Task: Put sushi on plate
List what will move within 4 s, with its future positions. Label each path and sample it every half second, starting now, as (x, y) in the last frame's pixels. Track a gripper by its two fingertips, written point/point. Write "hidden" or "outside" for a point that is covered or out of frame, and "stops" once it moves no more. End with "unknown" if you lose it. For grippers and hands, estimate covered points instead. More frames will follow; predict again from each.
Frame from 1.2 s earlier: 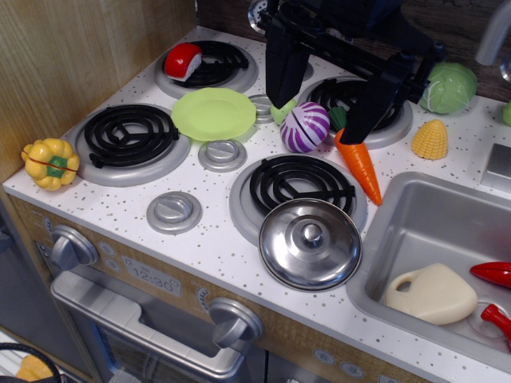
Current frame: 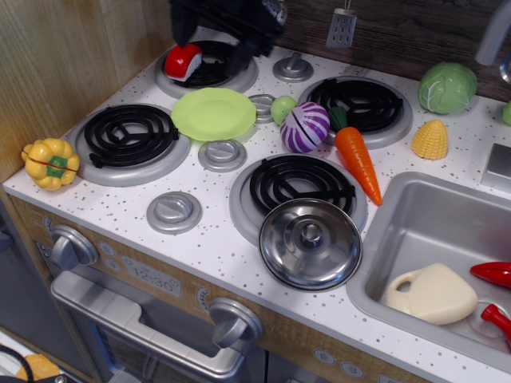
red and white sushi: (183, 62) (183, 62) (183, 62) (179, 62) (176, 62) (180, 58) (197, 61) (199, 89) (200, 106)
black robot gripper: (181, 47)/(232, 73) (155, 43)/(198, 67) (149, 49)/(188, 69) (154, 54)/(187, 72) (158, 56)/(186, 74) (164, 53)/(191, 71) (181, 58)/(217, 75) (183, 83)/(221, 98) (184, 98)/(224, 113)

